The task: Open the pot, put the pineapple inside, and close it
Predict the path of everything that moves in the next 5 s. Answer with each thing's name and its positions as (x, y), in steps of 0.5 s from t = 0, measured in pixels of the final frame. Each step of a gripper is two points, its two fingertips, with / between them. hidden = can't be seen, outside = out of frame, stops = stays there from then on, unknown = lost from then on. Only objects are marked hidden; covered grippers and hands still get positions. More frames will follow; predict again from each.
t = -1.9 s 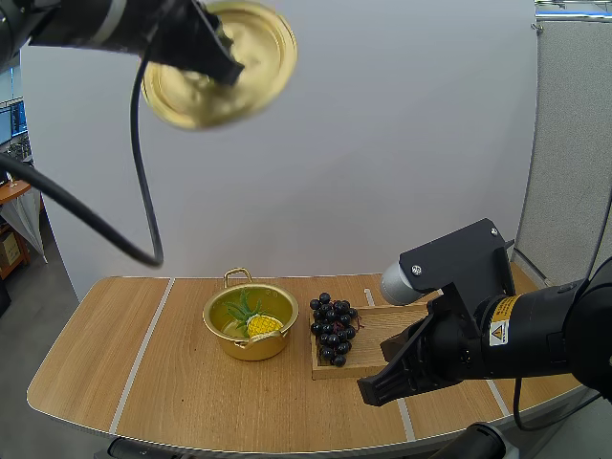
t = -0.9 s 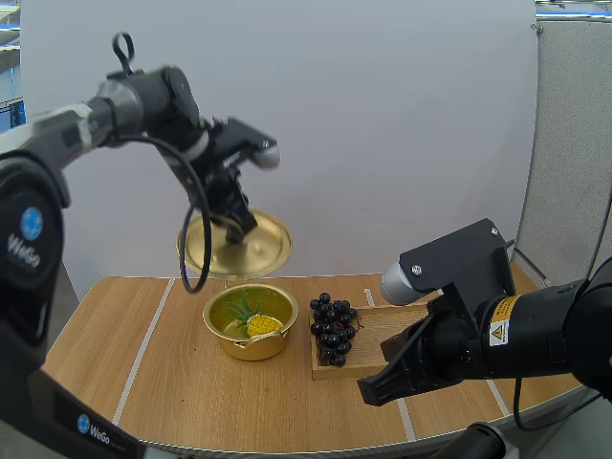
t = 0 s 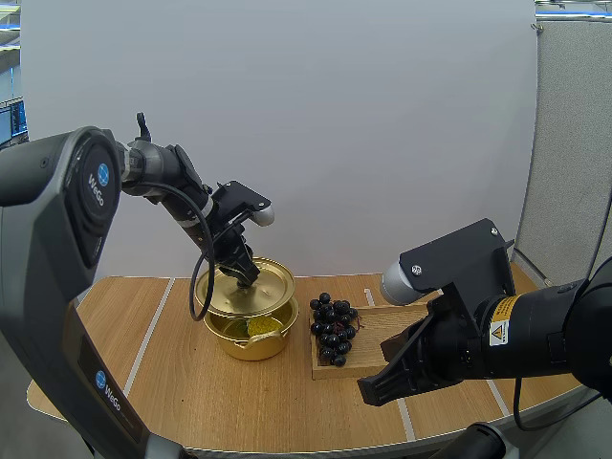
gold pot lid with black knob: (245, 287) (250, 297) (249, 302) stops
left gripper: (253, 280)/(233, 274) (257, 290)/(238, 285) (256, 296)/(237, 291) (259, 303)/(237, 295) (264, 308)/(230, 291) (265, 283)/(223, 262) (258, 173)/(216, 165) (227, 51)/(186, 53) (166, 13)/(113, 7) (153, 67)/(86, 52) (181, 154)/(102, 135)
right gripper: (365, 393)/(386, 350) (365, 393)/(386, 350) (365, 393)/(386, 350) (365, 393)/(386, 350) (365, 393)/(386, 350) (365, 393)/(386, 350) (365, 393)/(386, 350) (365, 393)/(386, 350) (366, 390)/(389, 348) (370, 365)/(404, 326) (377, 326)/(428, 292)

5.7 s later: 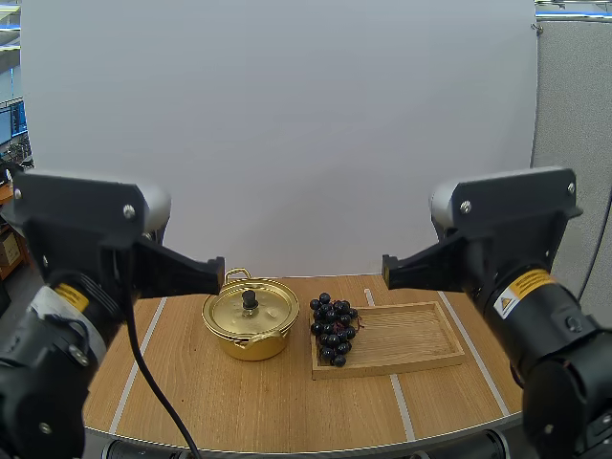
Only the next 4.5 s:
left gripper: (219, 275)/(124, 251) (226, 320)/(136, 296) (234, 364)/(147, 341) (239, 378)/(154, 354) (239, 379)/(153, 354) (238, 378)/(152, 354) (237, 378)/(151, 355) (233, 378)/(146, 358) (230, 373)/(142, 358) (230, 373)/(142, 358)
right gripper: (386, 272)/(461, 243) (379, 324)/(456, 294) (372, 377)/(450, 345) (370, 387)/(449, 356) stops

